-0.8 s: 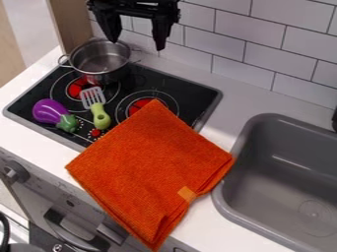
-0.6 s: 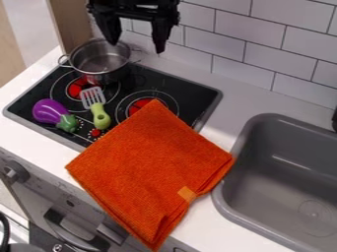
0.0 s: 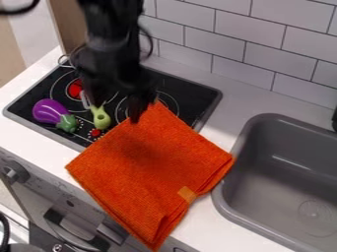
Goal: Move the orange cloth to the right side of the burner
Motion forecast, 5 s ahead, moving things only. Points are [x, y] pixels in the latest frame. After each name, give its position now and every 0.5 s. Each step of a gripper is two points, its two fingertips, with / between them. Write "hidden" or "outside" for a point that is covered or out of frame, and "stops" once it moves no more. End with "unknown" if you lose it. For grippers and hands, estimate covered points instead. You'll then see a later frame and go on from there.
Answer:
orange cloth: [149, 169] [149, 169] [149, 167] [156, 156] [169, 137] [177, 122] [184, 110] stops
black robot gripper: [97, 107]/[134, 123] [124, 145]/[140, 152] [138, 151]/[147, 155] [150, 143]/[156, 145] [160, 125]/[166, 125] [168, 111]/[175, 110] [176, 98]/[183, 97] [176, 90]/[183, 89] [165, 74]/[177, 71] [149, 80]/[179, 72] [123, 92]/[168, 89]

